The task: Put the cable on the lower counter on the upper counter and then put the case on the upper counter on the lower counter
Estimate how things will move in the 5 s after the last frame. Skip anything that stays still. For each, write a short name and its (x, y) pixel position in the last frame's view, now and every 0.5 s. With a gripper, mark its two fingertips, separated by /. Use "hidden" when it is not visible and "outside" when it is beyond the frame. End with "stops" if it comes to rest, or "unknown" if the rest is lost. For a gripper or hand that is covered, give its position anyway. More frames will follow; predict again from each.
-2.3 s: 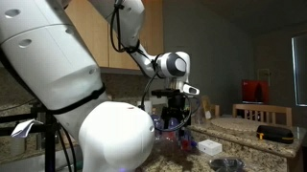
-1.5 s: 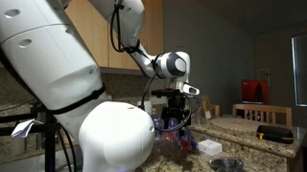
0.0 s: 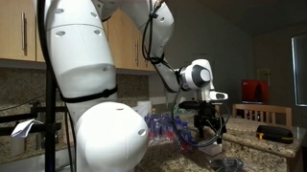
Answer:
gripper: (219, 144)/(203, 138) (218, 143)/(202, 138) (231, 161)/(217, 152) outside/(223, 164) (225, 166)/(217, 154) (224, 160)/(216, 149) outside/(211, 162) (216, 170)/(212, 167) (216, 170)/(215, 169) (217, 156)/(216, 155) (214, 141)/(212, 140)

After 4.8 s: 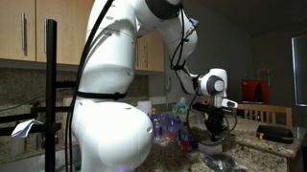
black cable in clear plastic bag: (222, 163) (222, 163) (222, 163) (222, 163) (222, 164) (223, 164) (223, 164) (222, 164) (222, 163) (221, 160) (221, 156)
gripper: (215, 142)/(214, 142) (216, 145)/(210, 142) (214, 155)/(201, 149) (217, 150)/(204, 143) (209, 163)/(197, 154) (218, 159)/(205, 152) (221, 159)/(208, 153) (219, 165)/(206, 159) (214, 165)/(206, 161) (209, 166)/(208, 165) (214, 161)/(213, 160)

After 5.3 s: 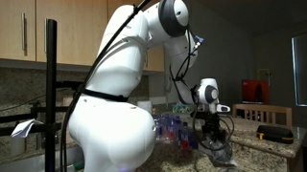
black cable in clear plastic bag: (221, 154) (222, 141) (223, 129) (225, 122) (228, 100) (228, 94) (225, 103) (220, 115) (214, 125) stops
gripper: (215, 145)/(213, 145) (216, 128)/(215, 127) (216, 123)/(215, 122) (218, 117)/(217, 117) (221, 98)/(220, 98) (222, 89)/(222, 89) (222, 90)/(220, 91) (229, 78)/(220, 81) (226, 64)/(214, 68) (219, 81)/(206, 82) (215, 90)/(201, 91)

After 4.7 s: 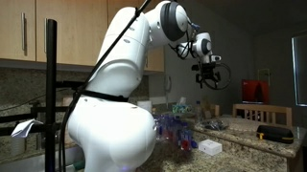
gripper: (216, 88)/(202, 88) (221, 87)/(206, 91) (222, 81)/(209, 90) (217, 79)/(206, 89) (209, 75)/(199, 85) (209, 74)/(200, 82) (234, 73)/(223, 85) (237, 77)/(228, 88) (229, 88)/(219, 95) (230, 90)/(220, 97) (237, 104)/(224, 111)

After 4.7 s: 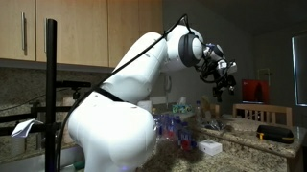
gripper: (232, 95)/(221, 102) (237, 106)/(223, 113) (228, 111)/(213, 117) (223, 119)/(209, 125) (221, 124)/(209, 127) (231, 129)/(219, 127) (238, 129)/(228, 126) (233, 127)/(222, 123) (250, 120)/(237, 118) (270, 122)/(257, 120) (283, 123)/(273, 119)

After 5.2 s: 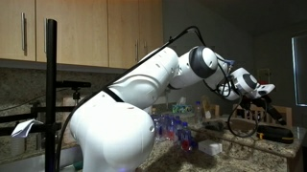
black case with yellow trim: (275, 134) (277, 134) (274, 135) (273, 135) (273, 135) (272, 135) (269, 138) (266, 140) (266, 145) (270, 155) (275, 165)
gripper: (284, 124)/(277, 119) (290, 131)/(285, 126) (283, 126)/(275, 126) (283, 121)/(271, 124) (288, 127)/(280, 127) (292, 135)/(284, 135) (277, 132)/(267, 132) (273, 132)/(261, 135) (271, 134)/(258, 137) (251, 141)/(238, 144) (244, 145)/(231, 148)

